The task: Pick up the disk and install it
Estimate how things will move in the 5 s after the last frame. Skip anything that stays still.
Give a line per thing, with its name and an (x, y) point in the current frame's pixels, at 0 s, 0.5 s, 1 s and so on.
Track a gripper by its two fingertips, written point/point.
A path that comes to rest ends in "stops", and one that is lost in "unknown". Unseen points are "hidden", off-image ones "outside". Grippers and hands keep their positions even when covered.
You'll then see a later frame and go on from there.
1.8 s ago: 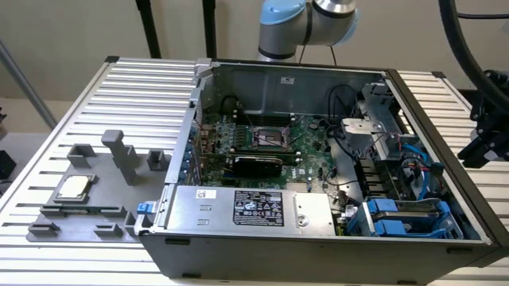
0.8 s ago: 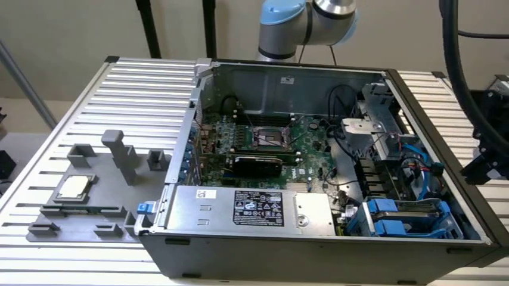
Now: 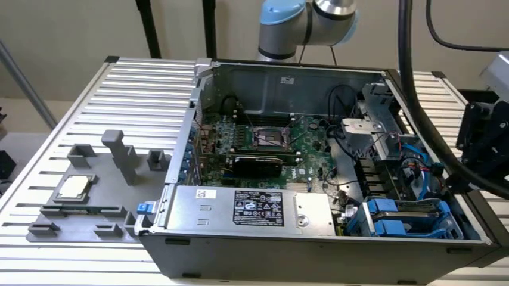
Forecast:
gripper: (457, 190)/(457, 190) (443, 193)/(443, 193) (432, 192)/(432, 192) (422, 189)/(422, 189) (409, 156)/(438, 209) (405, 157)/(433, 209) (404, 164)/(432, 219) (408, 168)/(437, 226) (417, 167)/(446, 225) (431, 168)/(462, 226) (435, 170)/(467, 229)

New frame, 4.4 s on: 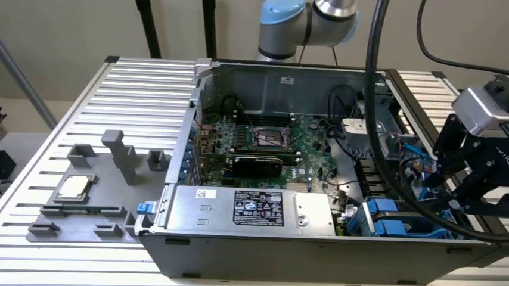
gripper: (428, 167)/(459, 226) (435, 169)/(467, 229) (434, 170)/(468, 230) (432, 171)/(468, 230) (441, 203)/(441, 203) (441, 202)/(441, 202) (440, 201)/(440, 201) (438, 198)/(438, 198) (428, 196)/(428, 196) (422, 196)/(422, 196) (423, 200)/(423, 200)

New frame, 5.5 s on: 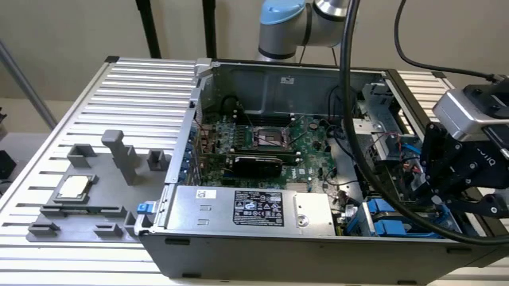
gripper: (422, 203)/(422, 203) (419, 203)/(419, 203) (419, 203)/(419, 203) (418, 202)/(418, 202) (419, 202)/(419, 202) (418, 203)/(418, 203) (418, 203)/(418, 203) (418, 204)/(418, 204) (417, 205)/(417, 205) (413, 189)/(426, 218) (416, 168)/(442, 224)

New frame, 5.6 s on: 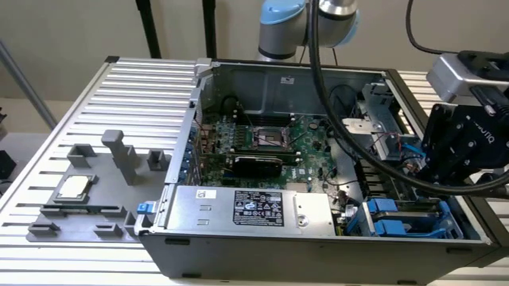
gripper: (416, 158)/(444, 215) (410, 152)/(437, 209) (408, 151)/(435, 207) (408, 151)/(435, 207) (408, 151)/(435, 207) (407, 148)/(434, 204) (410, 140)/(437, 193) (417, 133)/(446, 185) (428, 130)/(458, 182) (433, 133)/(465, 184) (432, 138)/(465, 189)

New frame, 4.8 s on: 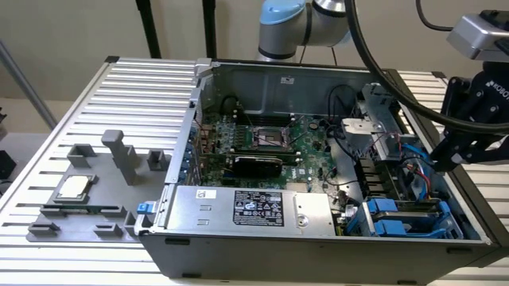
gripper: (433, 136)/(466, 187) (433, 139)/(466, 190) (441, 169)/(441, 169) (441, 170)/(441, 170) (441, 171)/(441, 171) (440, 173)/(440, 173) (440, 177)/(440, 177) (440, 181)/(440, 181) (440, 184)/(440, 184) (440, 187)/(440, 187) (441, 190)/(441, 190)

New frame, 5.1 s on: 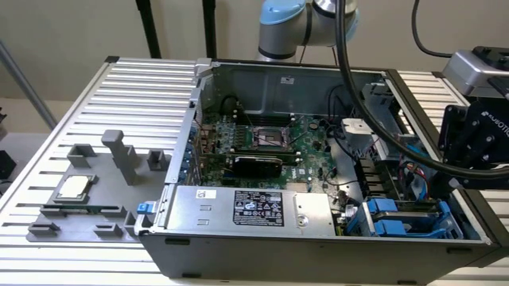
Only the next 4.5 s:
gripper: (440, 191)/(440, 191) (430, 161)/(464, 215) (429, 162)/(462, 216) (436, 193)/(436, 193) (431, 193)/(431, 193) (420, 192)/(420, 192) (415, 192)/(415, 192) (414, 194)/(414, 194) (415, 197)/(415, 197) (416, 199)/(416, 199)

